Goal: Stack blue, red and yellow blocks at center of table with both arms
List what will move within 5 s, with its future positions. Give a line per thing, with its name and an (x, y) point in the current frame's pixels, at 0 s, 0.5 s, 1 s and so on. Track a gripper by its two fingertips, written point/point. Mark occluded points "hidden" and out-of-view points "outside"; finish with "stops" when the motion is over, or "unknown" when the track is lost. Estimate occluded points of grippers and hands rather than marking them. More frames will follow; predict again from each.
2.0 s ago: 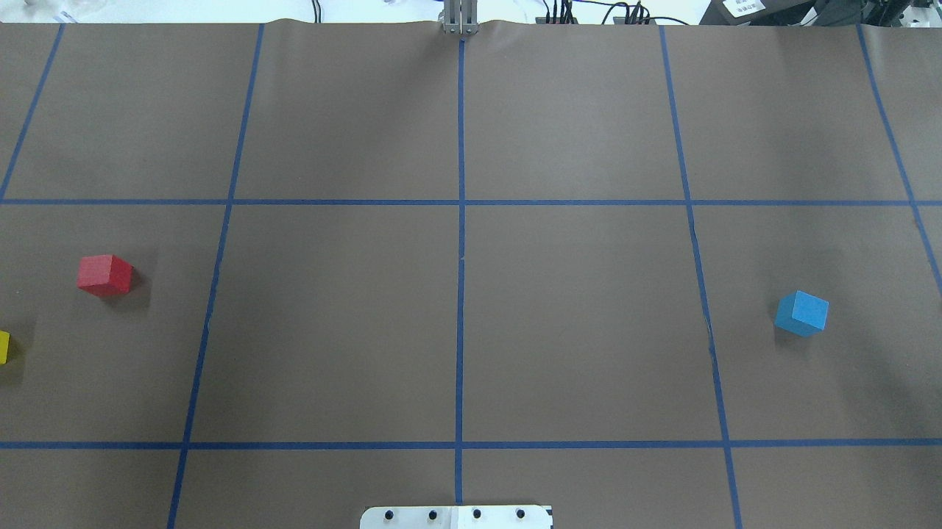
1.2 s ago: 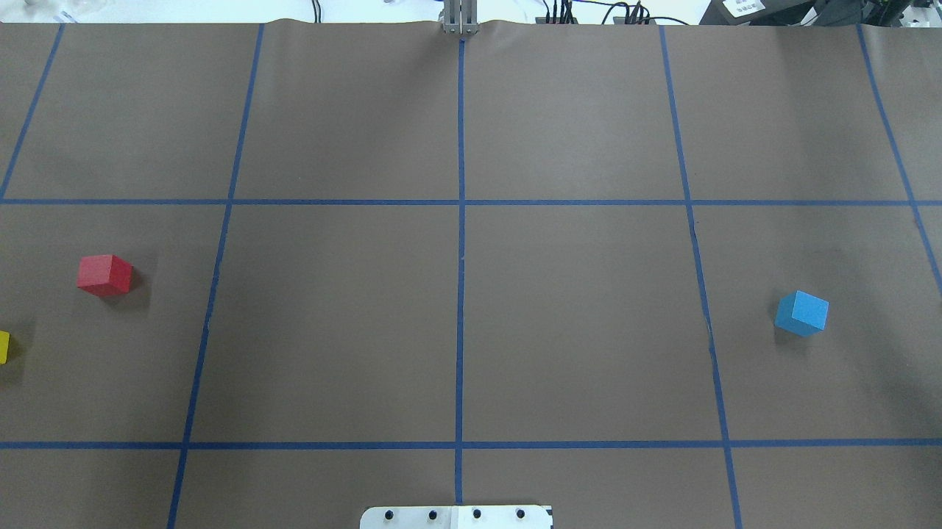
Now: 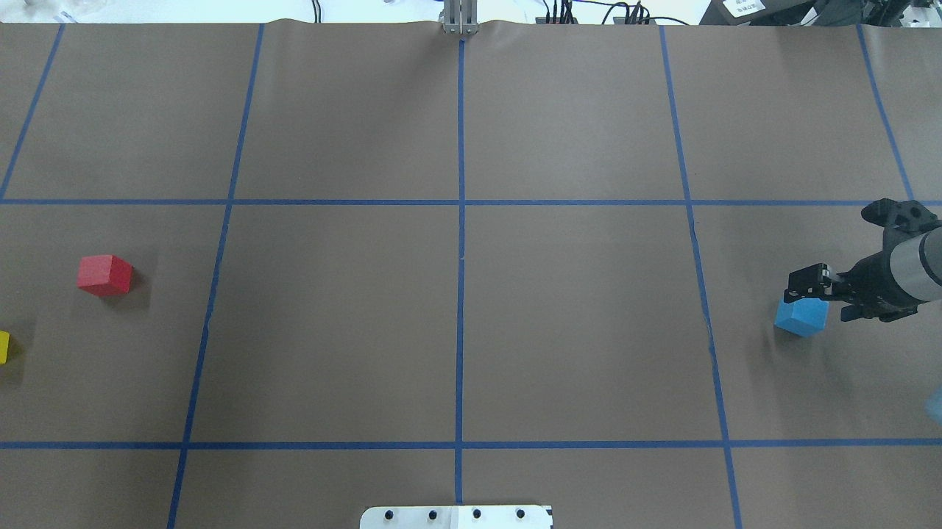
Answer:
blue block: (802, 313) (801, 314) (788, 311) (679, 280) (538, 262) (475, 257) (464, 257) (461, 259) stops
robot's right gripper: (789, 297)/(842, 314) (781, 311)/(835, 327) (778, 309)/(810, 320) (684, 276)/(714, 287) (520, 259)/(551, 268) (461, 257)/(492, 261) (450, 257)/(481, 259) (446, 263)/(477, 266) (435, 260)/(477, 262) (453, 244)/(506, 250) (535, 218)/(590, 227)

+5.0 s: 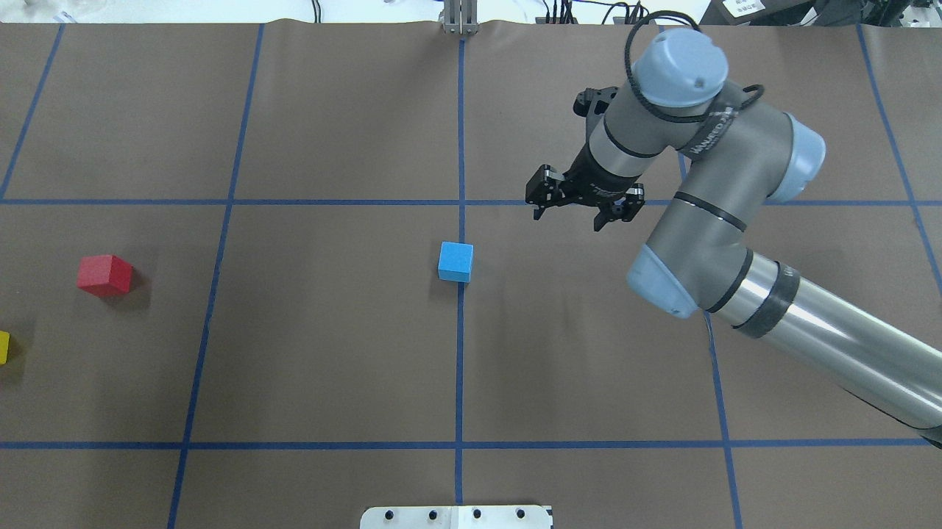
red block: (104, 275) (104, 275) (104, 275) (106, 276) (131, 272) (236, 236) (405, 258) (462, 250) (465, 242) (460, 236) (459, 235)
robot's left gripper: outside (38, 283)/(95, 284) (73, 279)/(128, 278) (83, 283)/(134, 283) (112, 290)/(143, 289) (227, 245)/(259, 242) (392, 267)/(427, 267) (454, 257)/(489, 259) (446, 245)/(479, 249) stops
robot's right gripper: (539, 217)/(594, 227) (585, 217)/(640, 227) (590, 220)/(645, 229) (587, 225)/(642, 234) (588, 224)/(643, 233) (635, 216)/(689, 223) (682, 215)/(736, 217) (689, 217)/(743, 218) stops

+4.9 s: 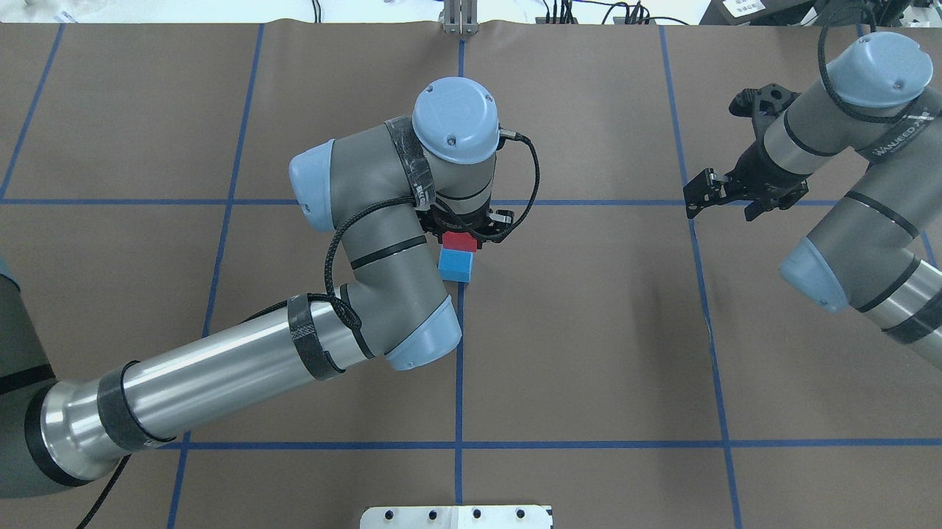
robot's left gripper: (446, 240)/(480, 245) (445, 246)/(478, 251) (445, 252)/(477, 258) (445, 255)/(477, 260) (443, 255)/(475, 261) (440, 256)/(473, 262) (439, 257)/(471, 263) (430, 258)/(482, 267) (437, 248)/(495, 257) (377, 237)/(439, 245) (190, 256)/(251, 272)

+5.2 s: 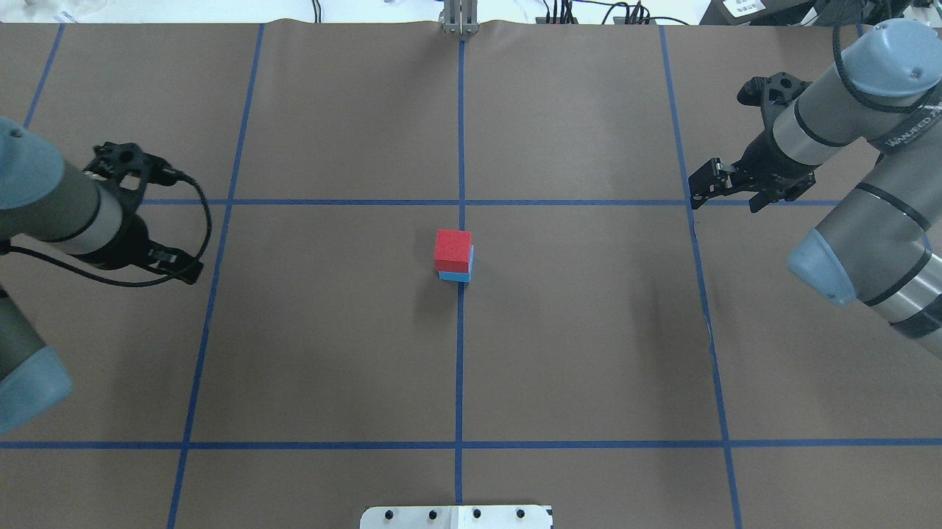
yellow block: hidden (2, 347) (2, 347) (2, 347) (2, 347) (2, 347) (2, 347) (2, 347) (2, 347) (6, 345) (85, 301)
robot's left gripper: (139, 260)/(198, 278) (2, 278)/(54, 295) outside outside outside outside outside outside outside/(7, 337) outside/(11, 342) (75, 294)/(103, 294)

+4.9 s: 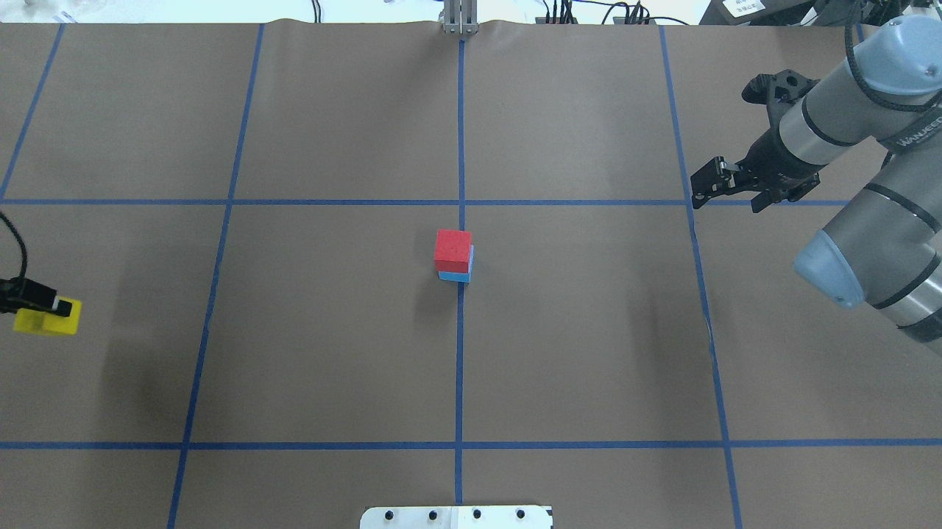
yellow block: (47, 316) (216, 248) (402, 233) (444, 231) (455, 232) stops
robot's left gripper: (43, 313)/(71, 312) (209, 239)/(241, 240) (401, 230)/(438, 234) (442, 223)/(477, 229) (443, 229)/(477, 234) stops
robot's right gripper: (696, 204)/(750, 208) (732, 186)/(788, 191) (812, 182)/(870, 181) (841, 193)/(898, 191) stops

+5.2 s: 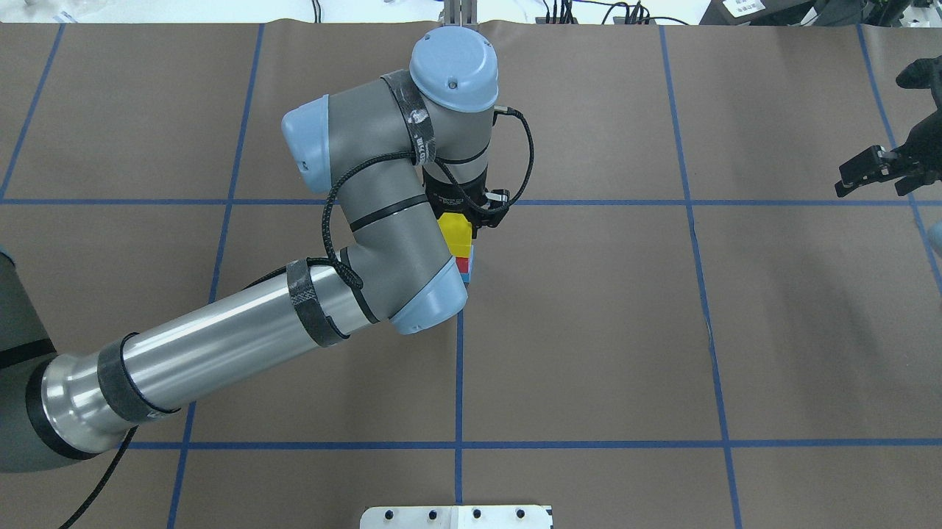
robot's left gripper: (439, 232)/(473, 235) (438, 232)/(474, 235) (428, 224)/(487, 229) (352, 214)/(420, 221) (89, 179)/(152, 195) outside outside outside outside outside outside
robot's right gripper: (840, 192)/(897, 190) (841, 192)/(897, 190) (841, 193)/(898, 191) (857, 183)/(914, 183) (916, 176)/outside outside outside outside (935, 195)/outside (934, 190)/outside outside

